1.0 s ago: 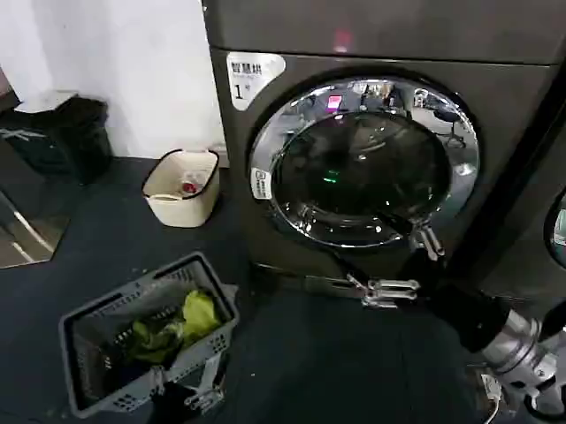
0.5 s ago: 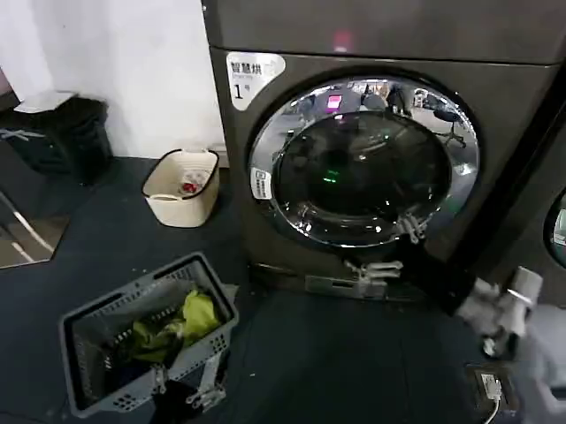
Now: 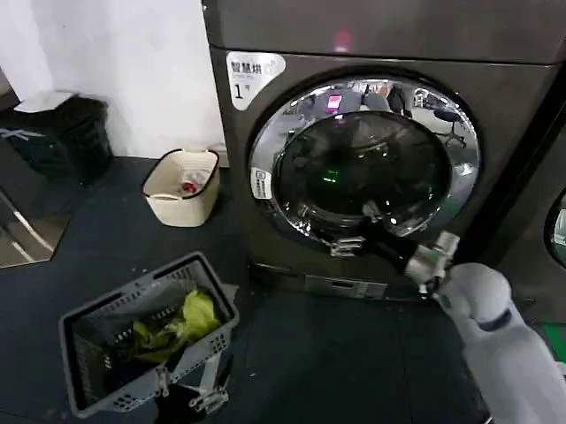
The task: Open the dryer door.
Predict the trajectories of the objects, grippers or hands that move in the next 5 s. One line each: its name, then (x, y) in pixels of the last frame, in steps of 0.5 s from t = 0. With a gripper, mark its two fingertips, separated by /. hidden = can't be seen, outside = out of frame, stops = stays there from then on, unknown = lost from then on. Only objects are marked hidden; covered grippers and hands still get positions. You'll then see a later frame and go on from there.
round chrome-rimmed dryer door: (364, 163) (364, 163) (364, 163) (364, 164) (363, 176) (369, 193) (377, 211) (385, 223) (393, 233) (430, 248) (485, 267)
left gripper: (184, 344)/(233, 355) (184, 346)/(233, 357) (184, 347)/(233, 358) (183, 346)/(232, 356) (178, 329)/(224, 340) (180, 279)/(217, 289) (195, 238)/(228, 249) (234, 231)/(261, 249) (287, 246)/(307, 276) (346, 258)/(366, 297) (410, 267)/(433, 314)
right gripper: (311, 236)/(348, 201) (278, 224)/(311, 193) (250, 214)/(280, 185) (243, 219)/(271, 187) (246, 255)/(266, 209) (266, 308)/(277, 249) (297, 342)/(305, 268) (366, 330)/(380, 263) (456, 291)/(484, 246) outside outside

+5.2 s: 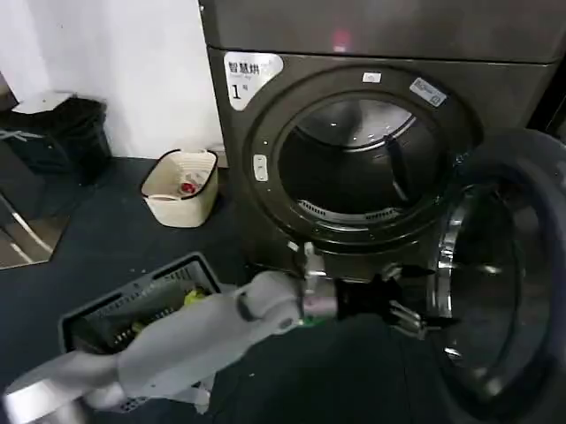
round chrome-rimmed dryer door: (508, 275) (536, 276) (556, 269) (563, 263) stops
left gripper: (435, 271)/(460, 322) (498, 279)/(527, 334) (511, 264)/(540, 315) (488, 246)/(519, 293) (466, 227)/(498, 276) (445, 208)/(477, 259) (371, 215)/(398, 263) (260, 254)/(281, 295) (174, 300)/(191, 337) (149, 301)/(163, 340) (124, 302)/(134, 344)

